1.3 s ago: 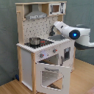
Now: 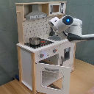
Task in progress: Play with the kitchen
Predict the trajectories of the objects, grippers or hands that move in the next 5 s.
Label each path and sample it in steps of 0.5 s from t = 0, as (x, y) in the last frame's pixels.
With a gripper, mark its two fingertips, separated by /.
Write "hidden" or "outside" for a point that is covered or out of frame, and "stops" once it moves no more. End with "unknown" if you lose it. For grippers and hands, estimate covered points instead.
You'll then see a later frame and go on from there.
gripper: (52, 28)/(57, 35) (49, 30)/(55, 36) (47, 31)/(53, 37) (46, 31)/(51, 38) (45, 32)/(50, 38) (43, 33)/(49, 38) (42, 33)/(47, 39) (41, 34)/(46, 39) (40, 36)/(45, 41) (40, 39)/(46, 43) (41, 40)/(47, 43)

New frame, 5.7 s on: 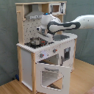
small steel pot: (36, 41) (39, 40) (42, 38) (45, 37) (48, 36) (51, 37) (53, 37) (55, 37) (57, 36) (58, 36) (59, 37)
gripper: (43, 43)/(43, 43) (44, 41)/(44, 41) (47, 38)/(47, 38) (51, 38)/(51, 38) (54, 37)/(54, 37) (56, 37)/(56, 37) (58, 38)/(58, 38) (60, 37)/(60, 37) (62, 36)/(62, 36) (63, 36)/(63, 36) (63, 37)/(63, 37)

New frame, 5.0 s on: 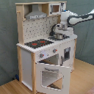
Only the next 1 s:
small steel pot: (59, 37) (58, 37) (58, 39)
gripper: (63, 37)/(63, 37) (61, 37)/(64, 38) (59, 37)/(66, 38)

